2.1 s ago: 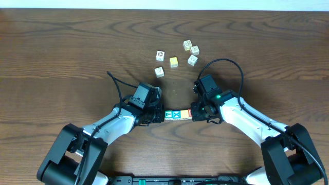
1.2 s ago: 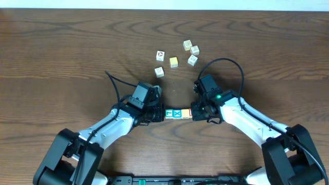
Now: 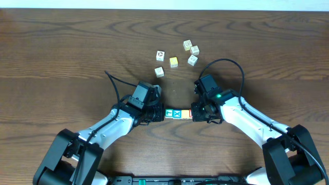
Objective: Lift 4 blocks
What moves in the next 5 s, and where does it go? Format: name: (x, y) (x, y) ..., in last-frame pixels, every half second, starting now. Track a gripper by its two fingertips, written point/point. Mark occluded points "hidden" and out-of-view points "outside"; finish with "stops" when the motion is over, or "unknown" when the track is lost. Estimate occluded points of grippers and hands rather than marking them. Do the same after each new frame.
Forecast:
green 7 block: (169, 114) (169, 114) (170, 112) (170, 110) (170, 109) (170, 109) stops
blue X block: (177, 114) (177, 114) (177, 113) (178, 111) (178, 110) (178, 110) (178, 109) stops
yellow block: (185, 114) (185, 114) (186, 113) (186, 111) (186, 110) (186, 109) (187, 109) (187, 108) stops
red M block: (193, 114) (193, 114) (193, 112) (194, 110) (194, 109) (194, 109) (195, 108) (195, 108) (195, 108) stops
robot's left gripper: (166, 112)/(167, 112) (166, 112)/(167, 112) (166, 111)/(167, 111) (166, 109)/(167, 109) (167, 108)/(167, 108) (167, 108)/(167, 108) (167, 108)/(167, 108) (167, 106)/(167, 106) stops
robot's right gripper: (197, 115)/(197, 115) (197, 115)/(197, 115) (197, 113)/(197, 113) (197, 112)/(197, 112) (198, 110)/(198, 110) (198, 109)/(198, 109) (198, 109)/(198, 109) (199, 109)/(199, 109) (199, 108)/(199, 108) (199, 108)/(199, 108) (198, 105)/(198, 105)

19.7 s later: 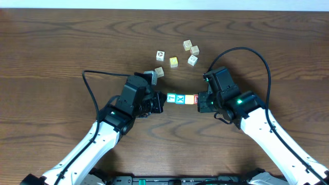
green 7 block: (171, 98) (171, 98) (171, 98) (171, 99) (171, 100) (170, 102) (169, 103) (169, 104) (168, 106) stops
blue X block: (180, 99) (180, 99) (180, 99) (180, 100) (180, 101) (179, 103) (178, 104) (177, 104) (176, 106) stops
yellow block: (189, 99) (189, 99) (189, 99) (189, 99) (188, 100) (188, 102) (187, 103) (186, 104) (185, 105) stops
red M block: (198, 99) (198, 99) (198, 99) (198, 99) (197, 100) (196, 102) (195, 103) (194, 103) (193, 104) stops
robot's left gripper: (167, 96)/(168, 96) (167, 96)/(168, 96) (167, 96)/(168, 96) (167, 96)/(168, 96) (167, 98)/(167, 98) (166, 100)/(167, 100) (166, 102)/(166, 102) (166, 103)/(166, 103) (165, 105)/(166, 105) (165, 105)/(165, 105) (165, 108)/(165, 108)
robot's right gripper: (202, 100)/(202, 100) (202, 100)/(202, 100) (202, 100)/(202, 100) (202, 100)/(202, 100) (201, 100)/(201, 100) (200, 101)/(200, 101) (199, 103)/(199, 103) (199, 103)/(199, 103) (198, 104)/(198, 104) (197, 106)/(197, 106) (196, 107)/(196, 107)

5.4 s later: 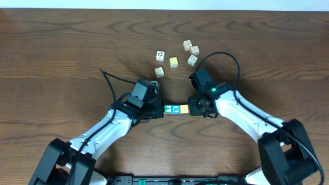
robot's left gripper: (164, 107)/(165, 107) (163, 107)/(164, 107) (164, 110)/(164, 110) (163, 110)/(164, 110) (162, 110)/(163, 110) (163, 112)/(164, 112) (165, 113)/(166, 113) (165, 113)/(166, 113) (159, 108)/(160, 108) (134, 78)/(142, 78) (110, 70)/(127, 68)
robot's right gripper: (196, 109)/(196, 109) (195, 109)/(195, 109) (194, 110)/(194, 110) (194, 110)/(194, 110) (193, 110)/(193, 110) (196, 115)/(196, 115) (199, 116)/(199, 116) (200, 113)/(200, 113) (202, 105)/(202, 105) (193, 76)/(205, 75) (201, 61)/(226, 63)

